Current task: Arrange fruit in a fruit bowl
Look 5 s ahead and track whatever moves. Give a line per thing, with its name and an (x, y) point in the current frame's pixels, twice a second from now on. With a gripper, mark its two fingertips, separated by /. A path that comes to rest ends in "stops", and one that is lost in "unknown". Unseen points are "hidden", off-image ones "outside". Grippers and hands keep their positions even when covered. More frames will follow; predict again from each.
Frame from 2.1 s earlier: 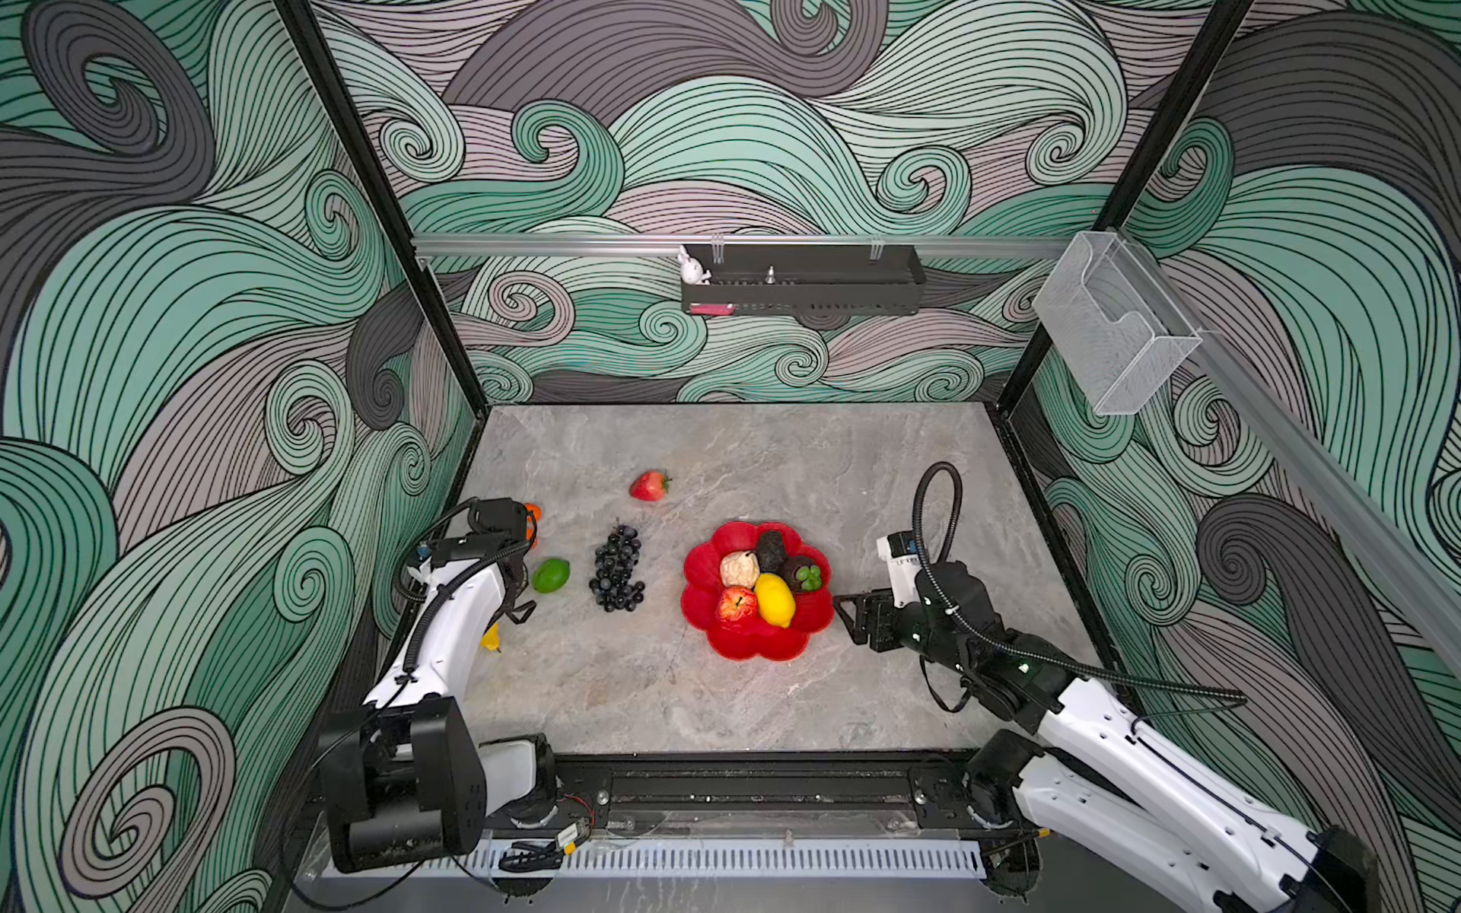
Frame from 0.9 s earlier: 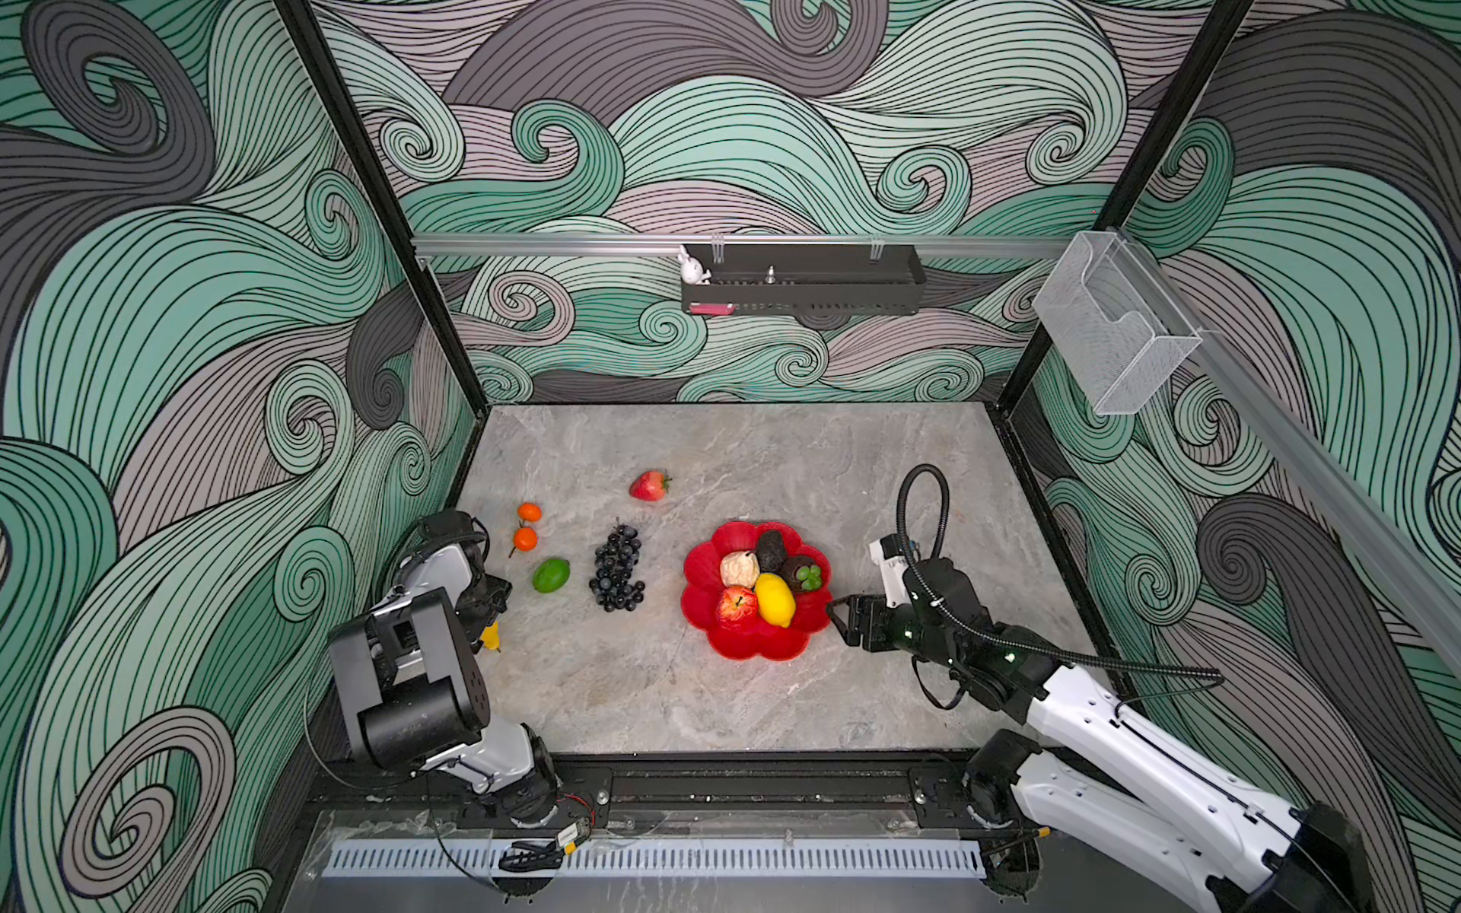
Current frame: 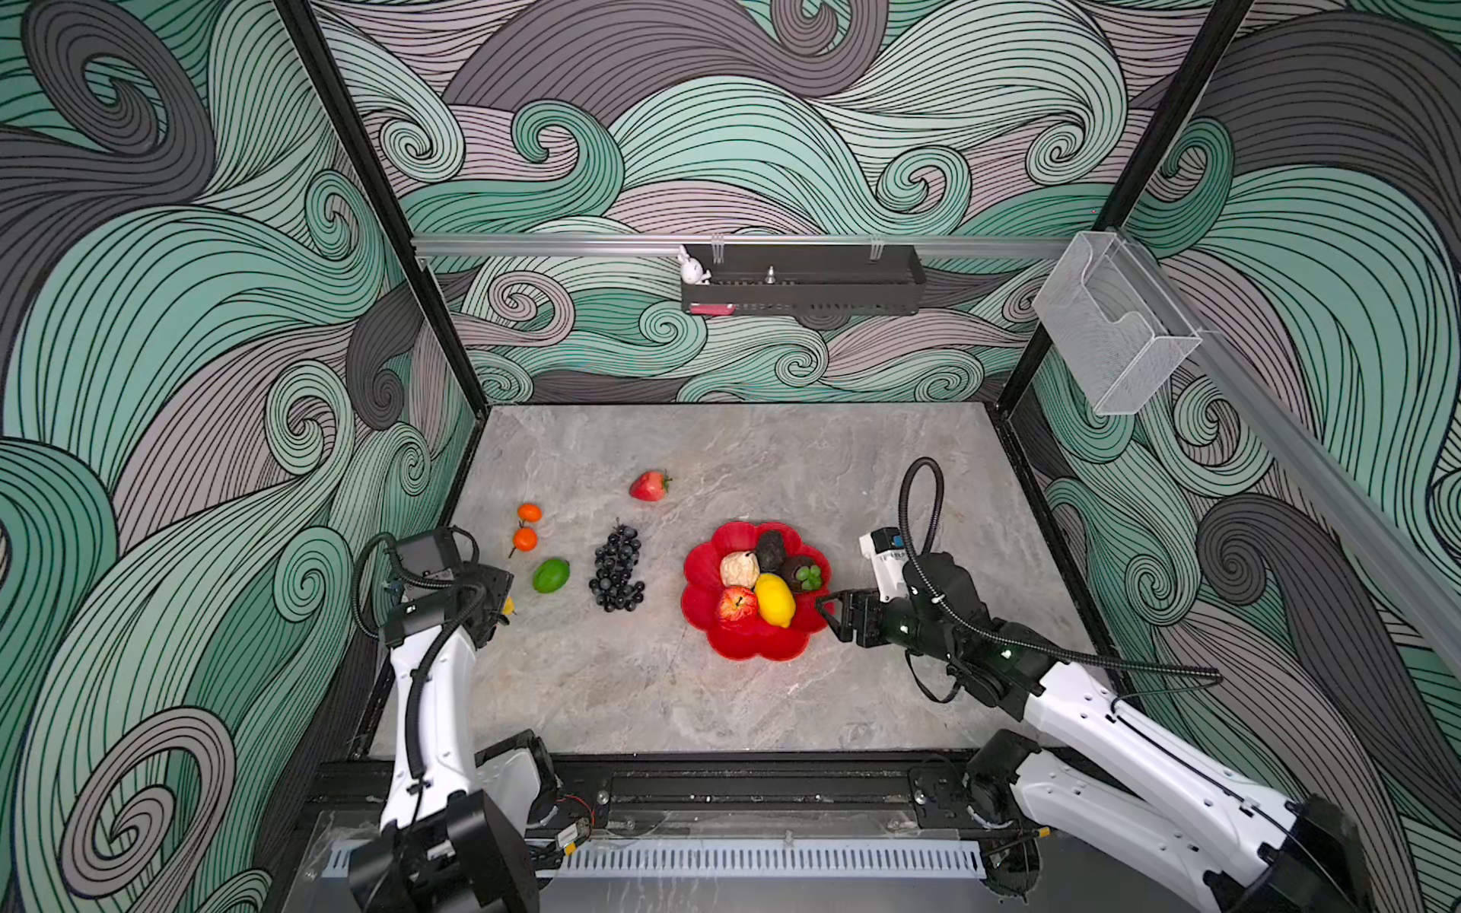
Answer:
small yellow pear: (500, 607) (596, 571) (685, 573) (718, 575) (746, 577) (754, 575) (758, 574) (769, 566) (758, 564) (726, 566) hidden
robot's left gripper: (491, 610)/(501, 580) (590, 576)/(597, 549) (678, 577)/(691, 551) (724, 575)/(738, 551) (736, 580)/(750, 556) (744, 582)/(758, 558) (746, 582)/(761, 555) (694, 560)/(732, 531) (553, 564)/(614, 550) (527, 593)/(589, 582) (520, 592)/(582, 580)
robot's right gripper: (814, 603)/(847, 599) (789, 597)/(814, 591) (747, 606)/(769, 589) (732, 601)/(755, 580) (730, 589)/(754, 570) (727, 582)/(747, 566) (734, 579)/(750, 566) (754, 578)/(774, 565) (747, 580)/(769, 564) (715, 584)/(736, 567) (700, 580)/(721, 562)

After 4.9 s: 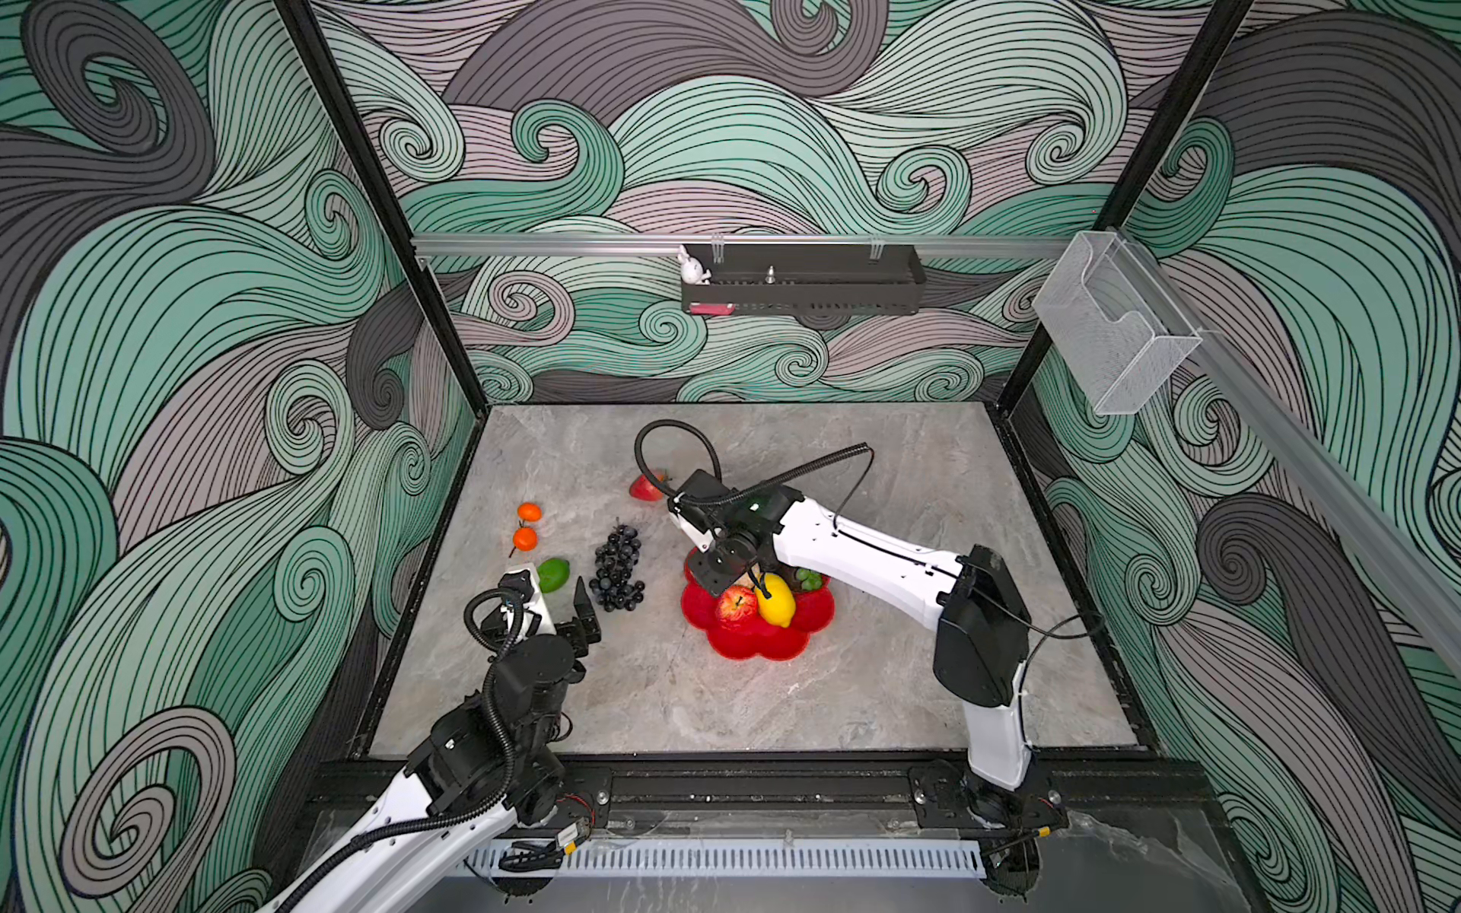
robot's left gripper: (520, 592)/(582, 580) (519, 592)/(581, 580) (518, 592)/(581, 580) (518, 592)/(581, 580) (517, 593)/(579, 579) (517, 593)/(579, 579) (543, 586)/(605, 579) (614, 574)/(663, 561) (670, 583)/(701, 560) (678, 580)/(701, 554) (683, 576)/(700, 557)

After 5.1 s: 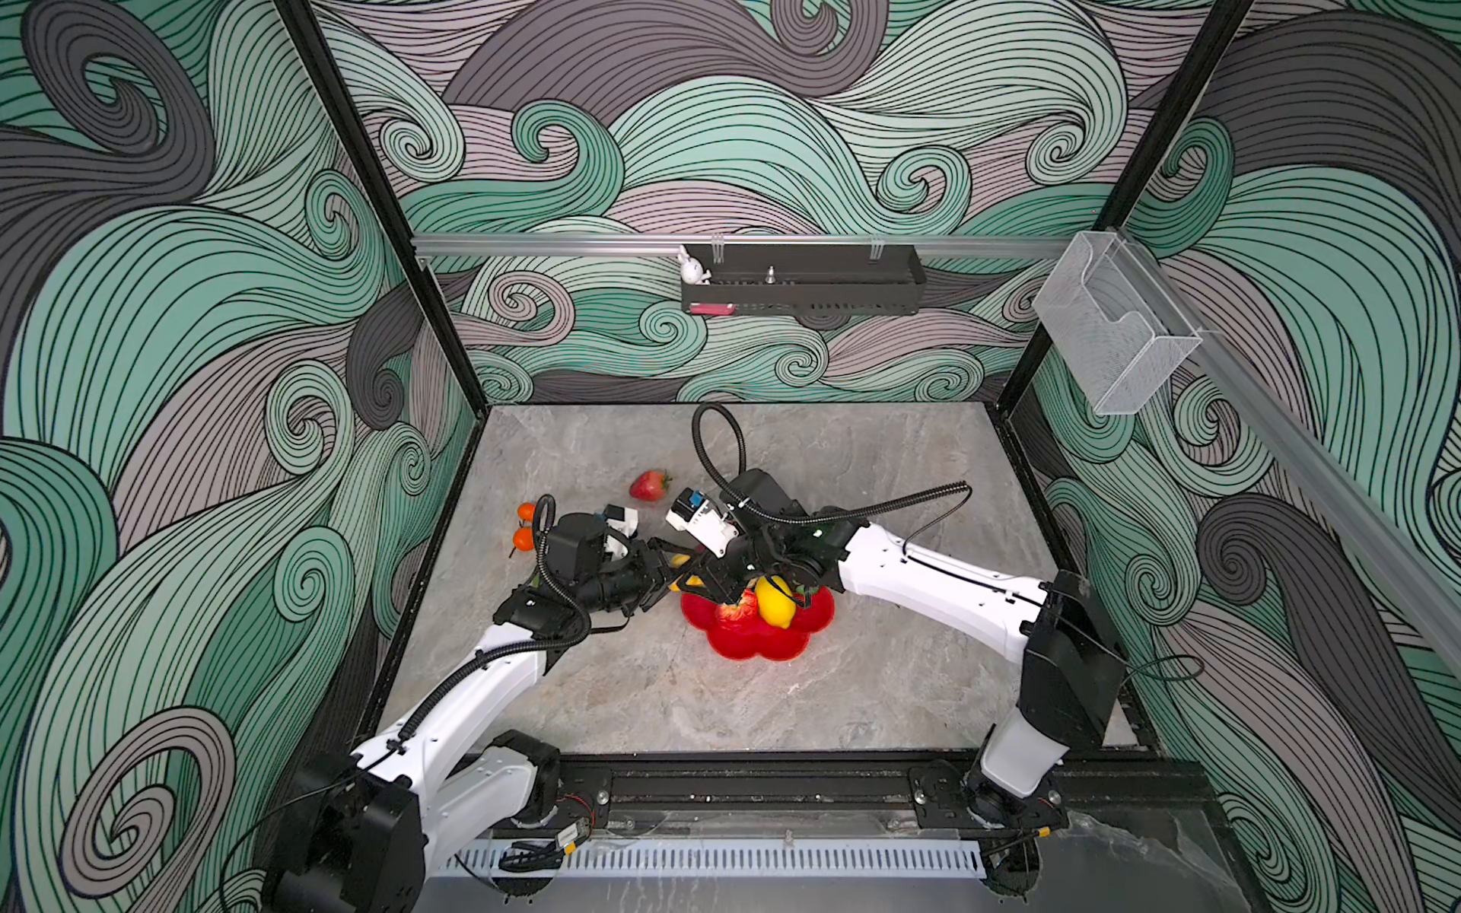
small yellow pear: (685, 571) (683, 565) (683, 548) (685, 539) (689, 542) (699, 548) hidden hidden hidden hidden hidden
robot's left gripper: (683, 576)/(698, 558) (683, 572)/(694, 556) (681, 543)/(685, 523) (688, 545)/(689, 523) (687, 548)/(689, 520) (593, 559)/(623, 530) (538, 598)/(586, 573) (535, 608)/(585, 588) stops
robot's right gripper: (682, 583)/(695, 565) (681, 582)/(702, 558) (677, 563)/(700, 538) (668, 547)/(684, 526) (668, 545)/(681, 528) (690, 548)/(710, 533) (703, 568)/(723, 550) (697, 571)/(715, 551) stops

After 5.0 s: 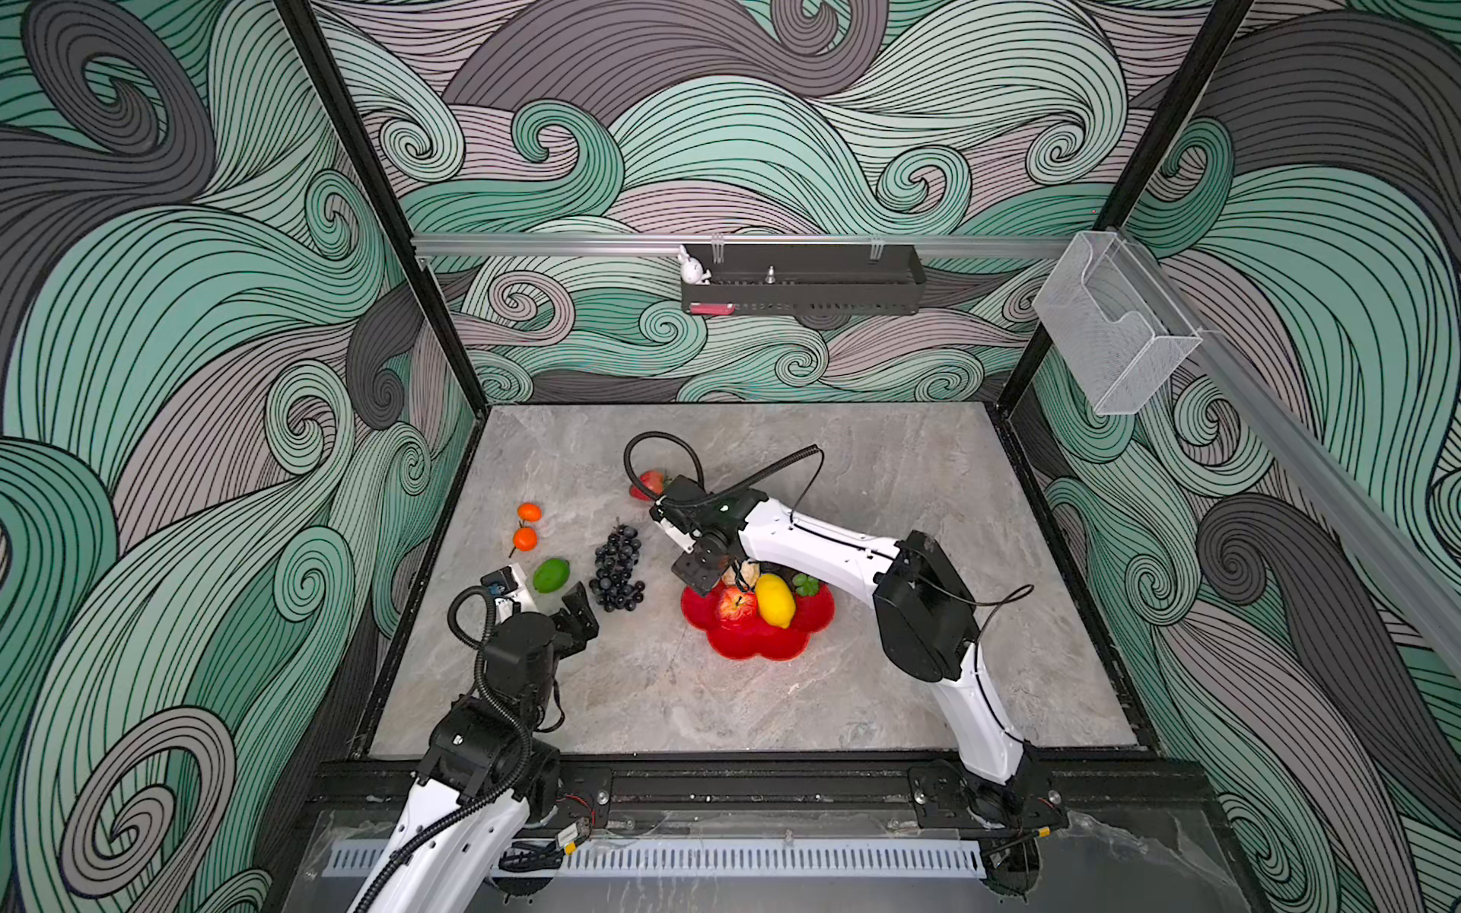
robot's left gripper: (532, 607)/(582, 587) (543, 602)/(594, 582) (551, 560)/(601, 538) (527, 563)/(573, 533) (545, 592)/(588, 563) (551, 592)/(584, 569) (555, 593)/(579, 577) (553, 589)/(573, 575) (635, 591)/(657, 585) (684, 606)/(707, 607) (690, 605)/(713, 608)
robot's right gripper: (692, 579)/(717, 550) (692, 557)/(726, 519) (764, 578)/(805, 544) (796, 615)/(838, 587) stops

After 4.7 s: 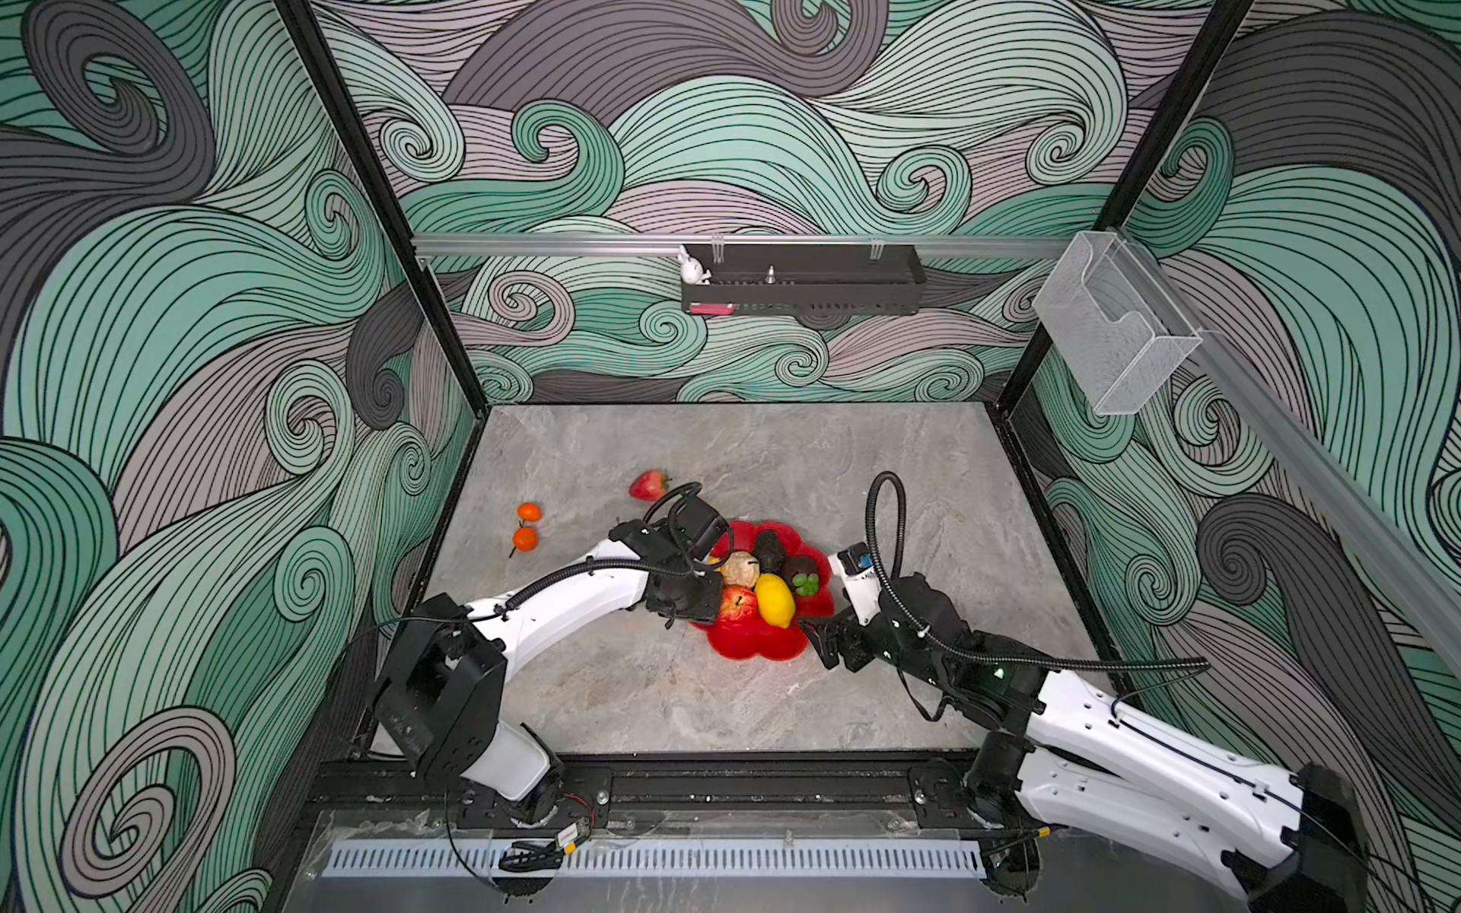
robot's left gripper: (691, 608)/(714, 611) (689, 608)/(712, 612) (685, 609)/(715, 614) (683, 607)/(714, 612) (635, 515)/(677, 517) (567, 499)/(614, 491) (610, 480)/(651, 491) (626, 482)/(659, 506) (631, 468)/(659, 498) (645, 478)/(668, 502) (645, 487)/(661, 499)
robot's right gripper: (799, 620)/(842, 593) (800, 620)/(842, 593) (800, 620)/(843, 593) (801, 620)/(844, 594) (817, 608)/(862, 581) (835, 620)/(880, 596) (839, 626)/(884, 603) stops

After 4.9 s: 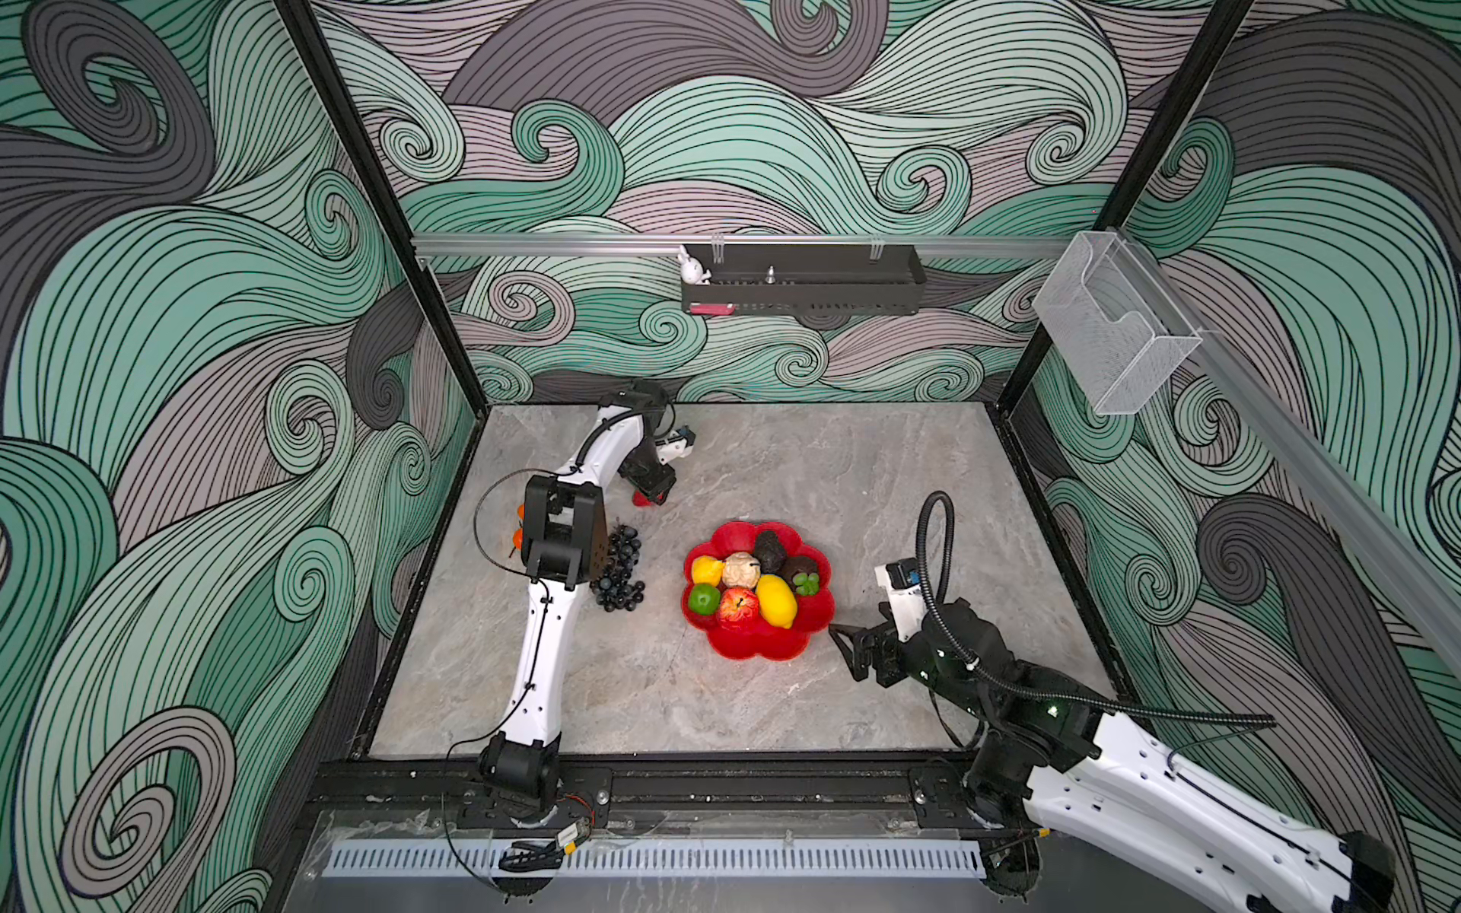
red strawberry: (648, 491) (680, 501) (713, 511) (742, 556) (772, 609) (773, 614) (774, 617) (775, 616) (792, 602) (812, 598) (812, 608)
robot's left gripper: (645, 485)/(662, 501) (644, 474)/(664, 485) (700, 496)/(724, 509) (752, 586)/(770, 612) (758, 602)/(774, 630) (764, 609)/(779, 637) (765, 611)/(780, 639) (760, 603)/(780, 639) (699, 578)/(738, 617) (638, 568)/(689, 594) (632, 569)/(683, 594)
robot's right gripper: (830, 628)/(877, 608) (829, 626)/(876, 606) (813, 605)/(857, 586) (801, 594)/(832, 575) (782, 604)/(799, 593) (779, 603)/(788, 597) (773, 606)/(779, 602) (775, 605)/(777, 604) (797, 590)/(799, 589) (813, 593)/(815, 592) (814, 592)/(816, 591)

